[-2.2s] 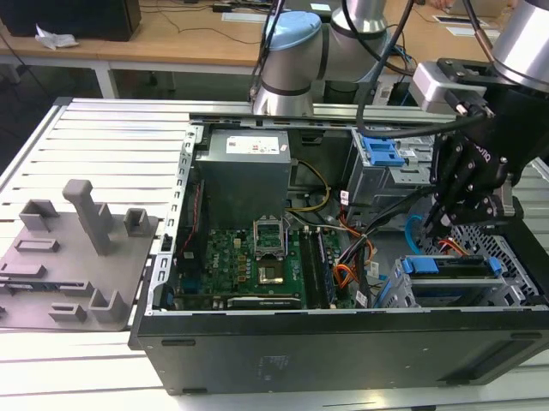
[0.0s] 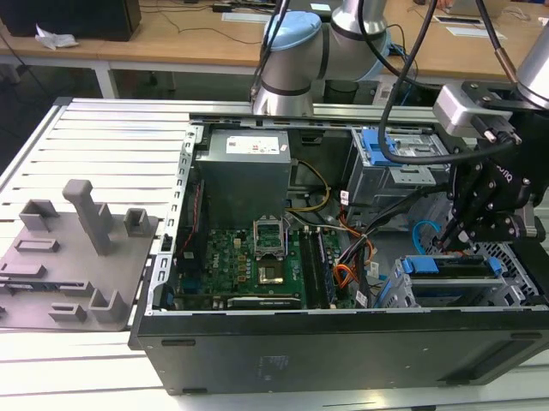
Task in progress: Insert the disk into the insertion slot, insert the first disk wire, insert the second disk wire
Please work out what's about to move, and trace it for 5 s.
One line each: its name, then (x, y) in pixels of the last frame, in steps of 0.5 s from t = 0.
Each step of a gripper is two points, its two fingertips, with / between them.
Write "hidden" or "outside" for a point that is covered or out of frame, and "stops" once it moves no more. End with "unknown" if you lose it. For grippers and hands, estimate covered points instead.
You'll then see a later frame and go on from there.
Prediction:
gripper: (431, 239)/(434, 244) (431, 241)/(433, 245) (431, 242)/(434, 246) (435, 248)/(438, 252) (438, 250)/(440, 255) (439, 251)/(442, 256) (440, 256)/(442, 260) (439, 256)/(442, 261) (445, 244)/(450, 254) (451, 242)/(452, 243) (441, 243)/(441, 243)

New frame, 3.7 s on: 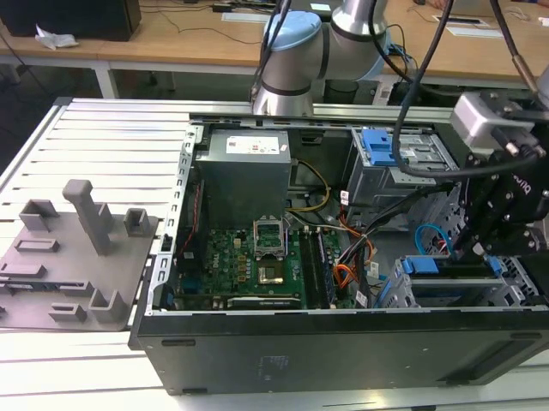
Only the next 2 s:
gripper: (439, 252)/(445, 262) (446, 242)/(451, 251) (449, 242)/(449, 242) (437, 243)/(438, 243) (435, 243)/(435, 243)

